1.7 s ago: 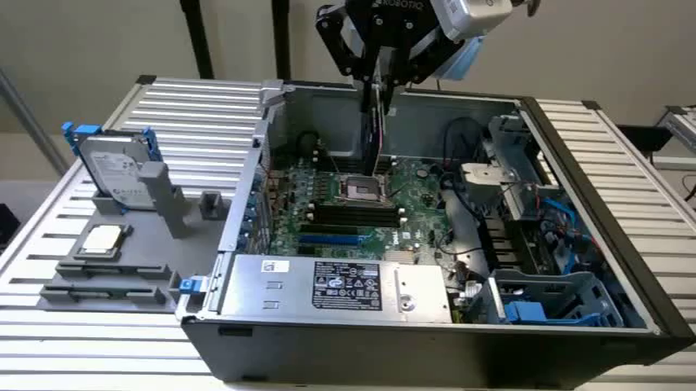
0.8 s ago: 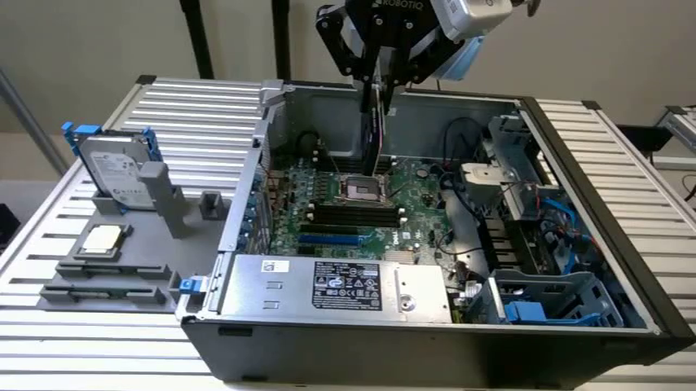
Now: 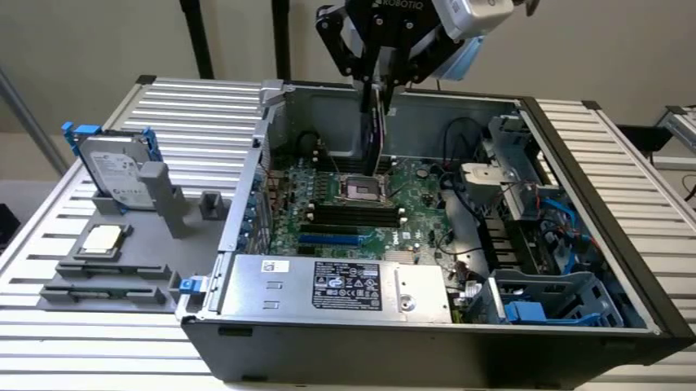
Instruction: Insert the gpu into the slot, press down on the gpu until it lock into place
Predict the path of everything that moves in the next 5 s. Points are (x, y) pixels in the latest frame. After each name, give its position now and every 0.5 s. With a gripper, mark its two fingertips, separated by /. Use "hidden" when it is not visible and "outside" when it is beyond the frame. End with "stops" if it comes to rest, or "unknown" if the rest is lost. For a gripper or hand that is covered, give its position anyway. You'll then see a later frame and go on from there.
graphics card with black cooler: (372, 124) (372, 124) (371, 124) (369, 125) (367, 126) (365, 126) (363, 127) (361, 128) (360, 130) (358, 133) (356, 135)
gripper: (379, 106)/(364, 105) (378, 106)/(363, 106) (377, 107)/(362, 107) (375, 108)/(362, 110) (374, 110)/(361, 112) (373, 112)/(361, 115) (372, 114)/(360, 118) (371, 117)/(360, 121) (370, 120)/(360, 125) (369, 123)/(360, 128) (368, 126)/(360, 132)

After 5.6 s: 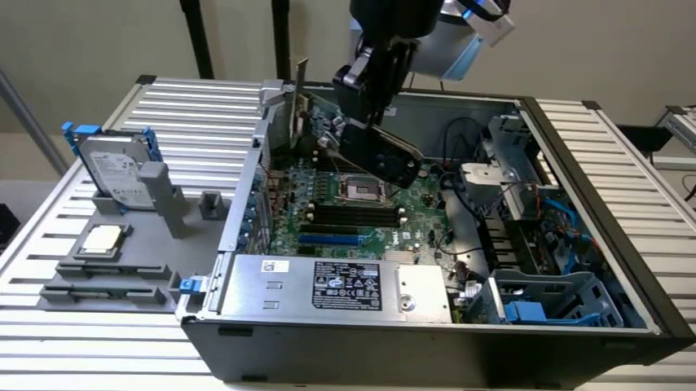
graphics card with black cooler: (355, 138) (355, 140) (355, 143) (355, 145) (355, 147) (356, 148) (355, 151) (355, 154) (355, 157) (349, 168) (345, 176)
gripper: (367, 130)/(360, 136) (367, 133)/(361, 140) (367, 135)/(362, 143) (367, 137)/(364, 145) (368, 137)/(366, 145) (368, 136)/(367, 145) (368, 139)/(368, 148) (368, 143)/(368, 152) (365, 146)/(365, 156) (360, 156)/(361, 166) (357, 164)/(357, 174)

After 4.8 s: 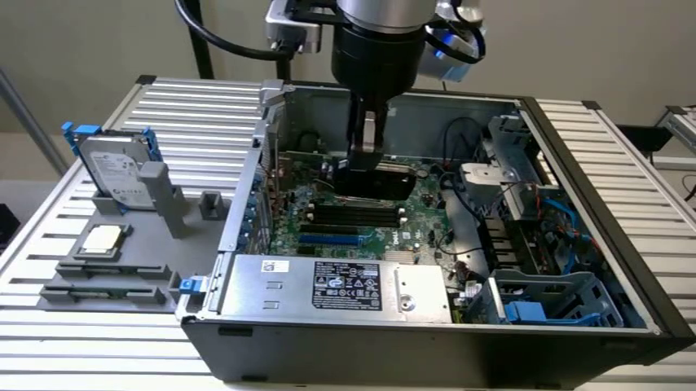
graphics card with black cooler: (346, 175) (343, 179) (341, 184) (339, 187) (337, 191) (336, 195) (334, 199) (333, 203) (331, 207) (330, 212) (328, 215)
gripper: (358, 162)/(358, 172) (356, 166)/(356, 176) (354, 171)/(354, 181) (353, 175)/(353, 185) (351, 178)/(351, 188) (348, 182)/(348, 192) (347, 186)/(347, 196) (347, 191)/(347, 201) (345, 195)/(345, 205) (344, 200)/(344, 209) (344, 204)/(343, 213)

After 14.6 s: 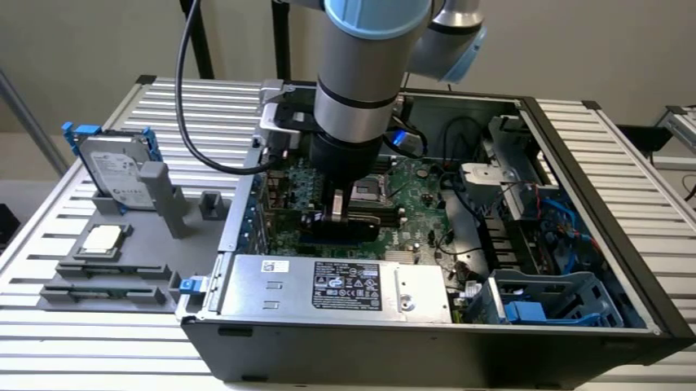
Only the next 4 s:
gripper: (336, 212)/(335, 221) (336, 212)/(336, 222) (336, 213)/(336, 222) (337, 214)/(336, 223) (337, 215)/(337, 224) (338, 216)/(337, 225) (338, 215)/(337, 225) (338, 204)/(337, 218) (338, 193)/(337, 207)

